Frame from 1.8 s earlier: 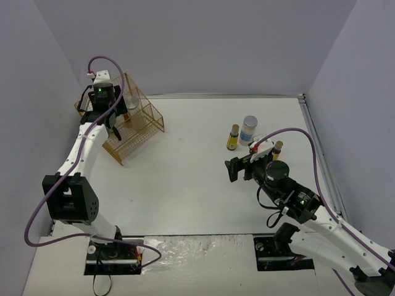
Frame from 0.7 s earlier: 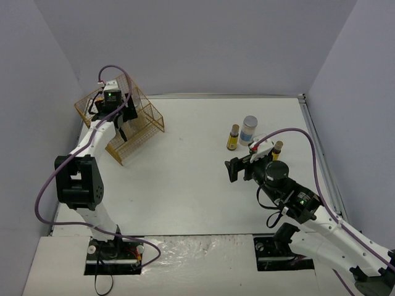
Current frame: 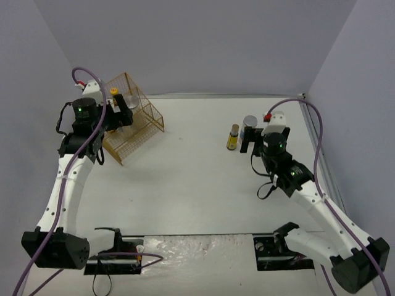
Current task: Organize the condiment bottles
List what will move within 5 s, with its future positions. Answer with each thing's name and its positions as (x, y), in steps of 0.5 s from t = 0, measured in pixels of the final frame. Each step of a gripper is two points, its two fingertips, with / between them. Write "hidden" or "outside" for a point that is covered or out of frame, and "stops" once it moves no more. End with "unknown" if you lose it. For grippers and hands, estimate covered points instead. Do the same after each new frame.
white jar with blue label: (248, 130) (248, 130) (250, 131) (255, 133) (226, 136) (187, 146) (179, 163) (179, 164) (179, 164) (179, 164) (176, 163)
left gripper: (90, 105)/(120, 95) (102, 142)/(133, 141) (101, 144)/(132, 143) (101, 144)/(133, 143) (101, 144)/(132, 142) (100, 144)/(131, 142) (99, 144)/(130, 142) (109, 141)/(140, 142) (142, 141)/(172, 149) (160, 144)/(190, 150) (167, 149)/(183, 150)
right gripper: (248, 128)/(286, 128) (251, 104)/(285, 109) (248, 108)/(275, 111) (252, 114)/(271, 117) (222, 122)/(237, 120) (181, 137)/(194, 128) (173, 155)/(186, 147) (177, 154)/(202, 131) (209, 152)/(235, 130) (225, 155)/(250, 137) (225, 156)/(250, 137)

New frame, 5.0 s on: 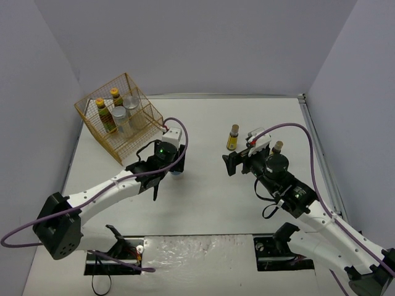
white jar with blue label: (176, 163) (118, 124) (106, 121) (108, 126) (112, 131) stops
small yellow-label bottle: (233, 137) (233, 137) (233, 137) (233, 137) (233, 137) (233, 137) (233, 137) (204, 144) (177, 158) (173, 160) (173, 160)
left gripper: (167, 149)/(183, 150) (105, 111)/(121, 105) (93, 109)/(109, 103) (95, 116)/(111, 109) (89, 123)/(118, 110) (86, 125)/(114, 115) (98, 141)/(129, 138) (99, 142)/(130, 139) (101, 141)/(132, 139) (117, 138)/(148, 140) (143, 139)/(175, 144)
right gripper: (225, 156)/(250, 137) (225, 156)/(250, 138) (226, 156)/(251, 138) (226, 156)/(251, 138) (226, 153)/(253, 136) (229, 131)/(260, 126) (230, 128)/(241, 126) (201, 137)/(209, 132) (173, 155)/(186, 142) (177, 156)/(200, 133) (215, 157)/(242, 139)

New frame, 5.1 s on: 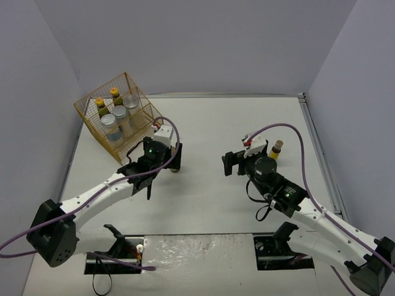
small yellow-label bottle: (173, 160) (173, 159) (167, 148) (143, 112) (144, 118) (145, 120) stops
small yellow-label bottle: (275, 153) (275, 153) (275, 153) (275, 153) (275, 153) hidden hidden (275, 153) (267, 152) (243, 148) (186, 157)
left gripper: (149, 139)/(180, 144) (168, 145)/(178, 146) (163, 134)/(172, 134) (135, 100)/(144, 98) (137, 107)/(146, 106) (128, 110)/(155, 103) (113, 110)/(146, 105) (103, 134)/(138, 135) (102, 146)/(137, 148) stops
right gripper: (224, 157)/(251, 141) (227, 159)/(254, 140) (228, 160)/(253, 141) (229, 160)/(254, 142) (231, 161)/(256, 143) (237, 155)/(271, 142) (254, 136)/(293, 140) (270, 126)/(305, 137) (264, 128)/(290, 137) (241, 135)/(253, 137) (182, 148)/(190, 144)

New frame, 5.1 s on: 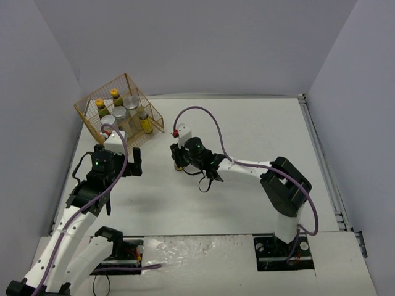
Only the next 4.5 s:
small yellow-label bottle: (178, 158) (174, 163) (174, 163) (174, 163) (168, 156) (139, 128) (125, 125) (129, 130) stops
left gripper: (101, 146)/(136, 149) (102, 145)/(138, 147) (130, 141)/(163, 146) (154, 141)/(180, 145) (162, 142)/(171, 142) (131, 113)/(140, 112) (117, 113)/(126, 111) (115, 119)/(135, 114) (93, 133)/(123, 124) (69, 147)/(100, 138)
right gripper: (173, 150)/(181, 145) (165, 160)/(189, 138) (203, 158)/(233, 136) (225, 159)/(250, 141) (226, 160)/(251, 141) (227, 160)/(252, 141) (229, 159)/(254, 141) (231, 160)/(255, 143) (236, 156)/(264, 141) (243, 150)/(275, 136)

